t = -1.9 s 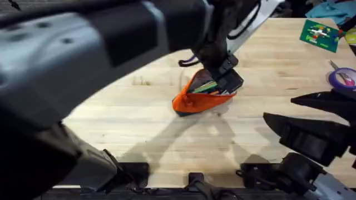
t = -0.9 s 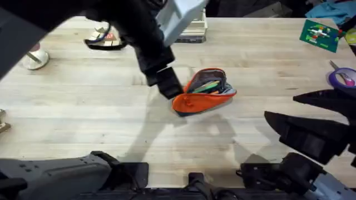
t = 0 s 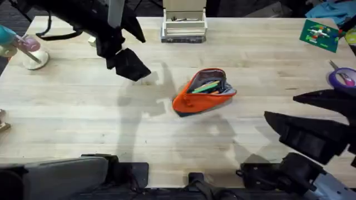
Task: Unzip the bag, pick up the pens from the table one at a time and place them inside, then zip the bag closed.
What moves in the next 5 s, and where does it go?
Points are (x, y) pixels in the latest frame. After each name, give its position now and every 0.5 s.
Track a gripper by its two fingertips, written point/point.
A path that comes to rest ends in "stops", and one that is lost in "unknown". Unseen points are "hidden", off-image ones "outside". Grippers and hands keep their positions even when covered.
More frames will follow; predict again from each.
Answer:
robot's left gripper: (146, 40)/(153, 68) (147, 53)/(146, 84) (152, 62)/(147, 92) (157, 72)/(153, 100) stops
robot's right gripper: (268, 109)/(296, 95) (268, 109)/(296, 95) (268, 107)/(296, 93) (241, 96)/(271, 85) (202, 104)/(231, 88) (184, 102)/(214, 85) (181, 105)/(211, 93) (174, 107)/(203, 97) (173, 102)/(201, 96) (177, 101)/(199, 97) (182, 99)/(190, 98)

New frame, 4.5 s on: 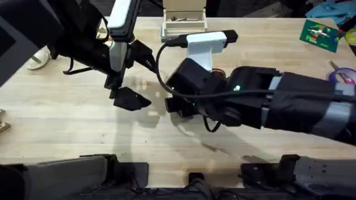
robot's left gripper: (158, 72)/(153, 101) (158, 72)/(153, 101) (158, 72)/(153, 101) (158, 72)/(153, 101) (158, 72)/(153, 101) (162, 77)/(158, 105) (168, 81)/(166, 108) (178, 80)/(177, 106) (185, 87)/(185, 108) (186, 94)/(186, 95) (186, 94)/(186, 95)
robot's right gripper: (177, 101)/(199, 97) (182, 99)/(190, 98) (187, 98)/(187, 98) (188, 97)/(188, 97) (189, 91)/(189, 91) (188, 89)/(188, 89) (188, 89)/(188, 89) (188, 89)/(188, 89) (188, 89)/(188, 89) (188, 89)/(188, 89) (197, 84)/(197, 84)

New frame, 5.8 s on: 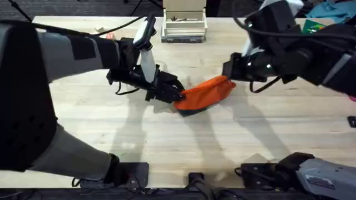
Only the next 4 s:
robot's left gripper: (187, 94)/(187, 94) (188, 95)/(188, 95) (187, 95)/(187, 95) (187, 95)/(187, 95) (187, 91)/(187, 99) (188, 84)/(187, 106) (185, 77)/(184, 100) (172, 56)/(178, 85) (157, 68)/(172, 94)
robot's right gripper: (229, 73)/(229, 73) (255, 70)/(255, 70) (261, 86)/(261, 86) (253, 58)/(279, 67) (260, 56)/(287, 65) (255, 65)/(283, 69) (249, 76)/(277, 75) (254, 73)/(284, 72) (266, 79)/(300, 75)

